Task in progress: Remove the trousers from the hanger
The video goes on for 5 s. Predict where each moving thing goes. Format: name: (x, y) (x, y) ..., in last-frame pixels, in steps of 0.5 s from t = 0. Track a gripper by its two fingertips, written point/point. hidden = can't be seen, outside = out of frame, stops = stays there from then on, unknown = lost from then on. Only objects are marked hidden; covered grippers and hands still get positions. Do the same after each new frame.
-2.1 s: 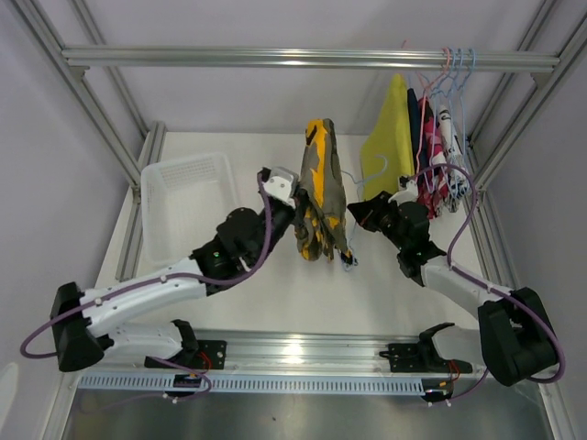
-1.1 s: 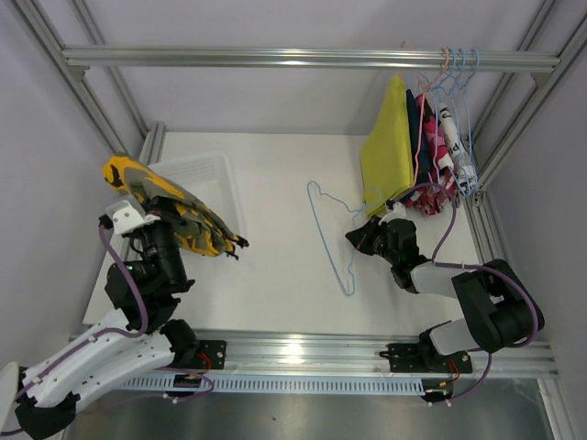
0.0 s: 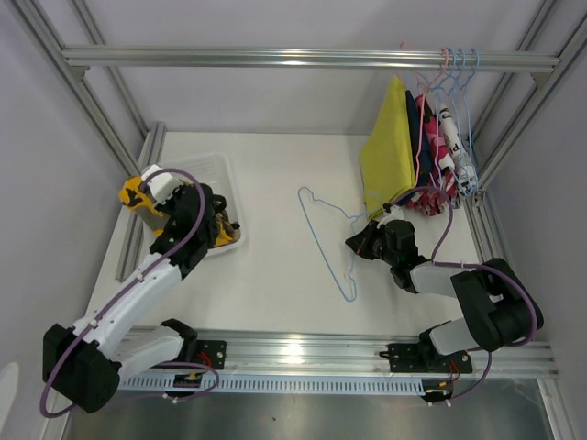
orange camouflage trousers: (179, 214) (192, 203) (198, 195) stops
light blue wire hanger: (335, 238) (336, 240) (335, 241) (332, 243) (330, 244) (331, 243) (330, 224) (340, 195) (337, 142) (336, 117) (339, 104)
robot's left gripper: (171, 187)/(173, 185) (186, 167)/(196, 158) (191, 147)/(220, 131) (198, 181)/(226, 166) (208, 193)/(230, 175) (216, 187)/(239, 169) (238, 158)/(268, 153) (248, 188)/(277, 188) (238, 182)/(268, 183) (233, 180)/(264, 180) (231, 179)/(261, 179)
robot's right gripper: (347, 240)/(347, 240) (349, 241)/(349, 241) (347, 243)/(347, 243) (343, 244)/(343, 244) (342, 245)/(342, 245) (341, 245)/(341, 245) (339, 225)/(339, 225) (348, 191)/(348, 191) (343, 145)/(343, 145) (339, 118)/(339, 118) (339, 109)/(339, 109)

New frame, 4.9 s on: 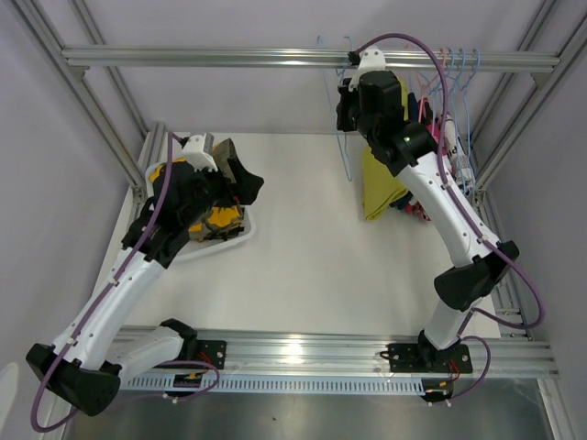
light blue wire hanger: (338, 103) (347, 115) (340, 119) (343, 119) (346, 119) (349, 119) (351, 119) (342, 119) (345, 119) (339, 119) (347, 119)
pink wire hanger: (416, 114) (416, 114) (416, 114) (416, 114) (416, 114) (416, 114) (416, 114) (410, 115) (406, 115) stops
robot's right gripper: (340, 107)/(340, 107) (340, 116)/(340, 116) (330, 144)/(354, 141) (376, 133)/(403, 131) (397, 136)/(422, 138) (396, 135)/(420, 138) (395, 138)/(417, 141) (385, 132)/(402, 136) (370, 135)/(383, 137) (366, 140)/(376, 142) (379, 137)/(386, 138)

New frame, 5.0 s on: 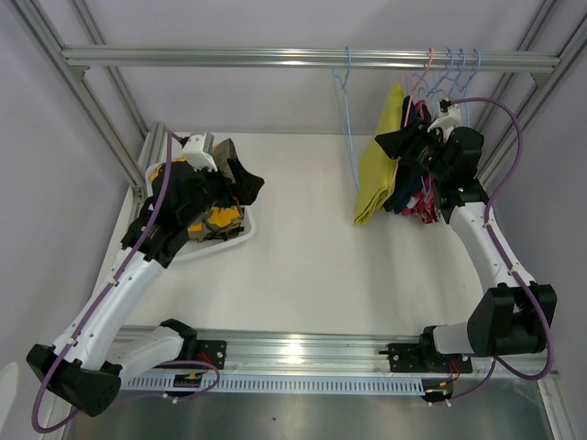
yellow-green trousers: (379, 159) (376, 161) (374, 162) (376, 157) (377, 157) (377, 162) (378, 171) (378, 183) (377, 205) (375, 214) (374, 214)
pink wire hanger: (405, 118) (402, 120) (401, 119) (406, 115) (407, 113) (406, 119) (405, 128) (404, 140) (402, 163) (400, 172) (399, 173)
robot's left gripper: (232, 180)/(262, 179) (232, 179)/(262, 179) (232, 179)/(262, 179) (234, 180)/(263, 180) (236, 181)/(265, 181) (236, 181)/(265, 182) (237, 182)/(266, 182) (257, 187)/(285, 196) (298, 226)/(326, 256) (319, 225)/(351, 249) (345, 238)/(375, 268)
robot's right gripper: (378, 137)/(386, 138) (383, 140)/(384, 140) (384, 140)/(384, 140) (389, 133)/(389, 133) (389, 132)/(389, 132) (388, 133)/(388, 133) (388, 135)/(388, 135) (387, 166)/(387, 166) (388, 188)/(388, 188) stops

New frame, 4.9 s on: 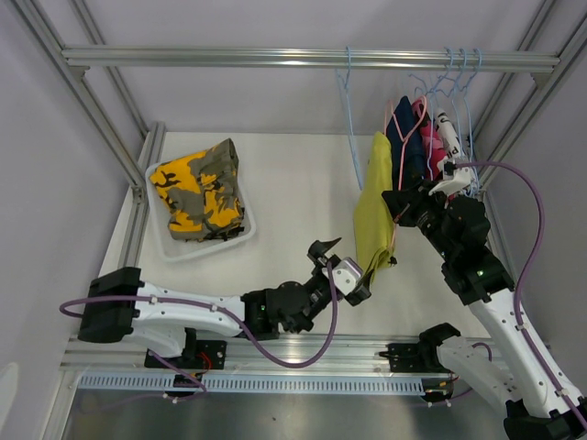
light blue wire hanger: (349, 119) (340, 119) (345, 119) (342, 119) (340, 119) (340, 119) (340, 119) (345, 119) (340, 119) (338, 118) (332, 117)
yellow-green trousers: (374, 214) (374, 214) (374, 213) (374, 212) (374, 212) (374, 209) (374, 205) (373, 204) (364, 210) (363, 218) (337, 232)
pink wire hanger: (399, 172) (399, 173) (399, 174) (398, 175) (397, 176) (397, 177) (396, 179) (397, 182) (386, 196) (371, 219) (368, 238)
robot's left gripper: (342, 238)/(372, 267) (360, 243)/(388, 273) (355, 229)/(385, 255) (354, 224)/(384, 248) (363, 226)/(383, 241) (368, 227)/(380, 235) (377, 228)/(381, 230) (377, 225)/(377, 225) (366, 215)/(366, 215) (378, 212)/(378, 212) (343, 202)/(343, 202)
robot's right gripper: (385, 191)/(385, 191) (385, 192)/(385, 192) (386, 193)/(386, 193) (385, 194)/(385, 194) (384, 195)/(384, 195) (383, 198)/(383, 198) (381, 199)/(381, 199) (383, 205)/(383, 205) (378, 221)/(378, 221) (373, 240)/(373, 240) (373, 259)/(373, 259)

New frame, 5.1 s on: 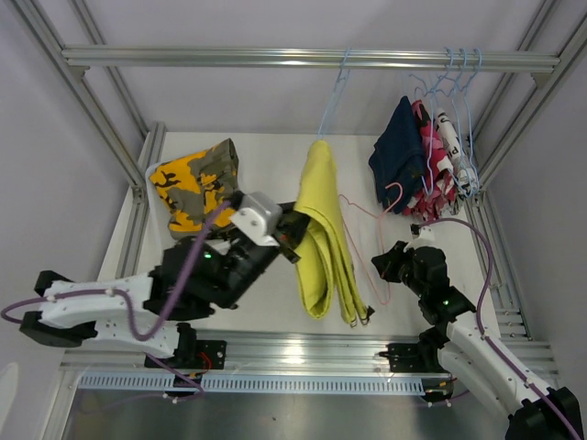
light blue wire hanger: (330, 117) (345, 119) (336, 119) (349, 119) (351, 119) (342, 119) (350, 119) (338, 119) (351, 119) (349, 119) (337, 119)
yellow-green trousers: (327, 236) (231, 230) (179, 218) (147, 218) (169, 214) (177, 211) (195, 195) (205, 191) (205, 190) (205, 190) (210, 187)
robot's left gripper: (317, 196)/(317, 196) (199, 196)/(199, 196) (152, 185)/(152, 185) (135, 182)/(135, 182) (152, 183)/(152, 183) (154, 181)/(154, 181) (183, 160)/(183, 160) (186, 143)/(217, 132) (179, 151)/(213, 138) (191, 189)/(219, 176) (203, 192)/(228, 177)

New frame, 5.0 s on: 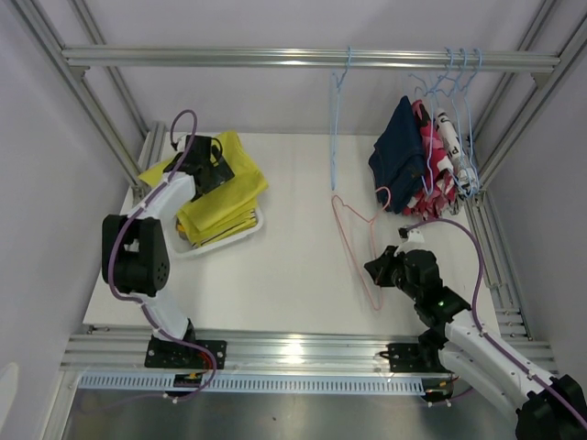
light blue wire hanger: (336, 119) (351, 119) (341, 119) (346, 119) (344, 119) (343, 119) (339, 119) (337, 117) (337, 113) (331, 117) (349, 117)
pink wire hanger: (362, 246) (370, 234) (377, 181) (372, 129) (372, 113) (356, 120) (342, 121) (340, 120) (352, 118) (341, 118) (358, 120)
robot's left gripper: (203, 193)/(228, 178) (214, 173)/(244, 161) (249, 186)/(282, 190) (239, 184)/(272, 189) stops
robot's right gripper: (366, 264)/(366, 264) (374, 249)/(374, 249) (374, 198)/(374, 198) (368, 142)/(368, 142) (377, 131)/(377, 131) (355, 146)/(355, 146) (348, 146)/(348, 146) (342, 146)/(342, 146) (335, 164)/(358, 159) (380, 154)/(410, 152) (403, 153)/(431, 153)

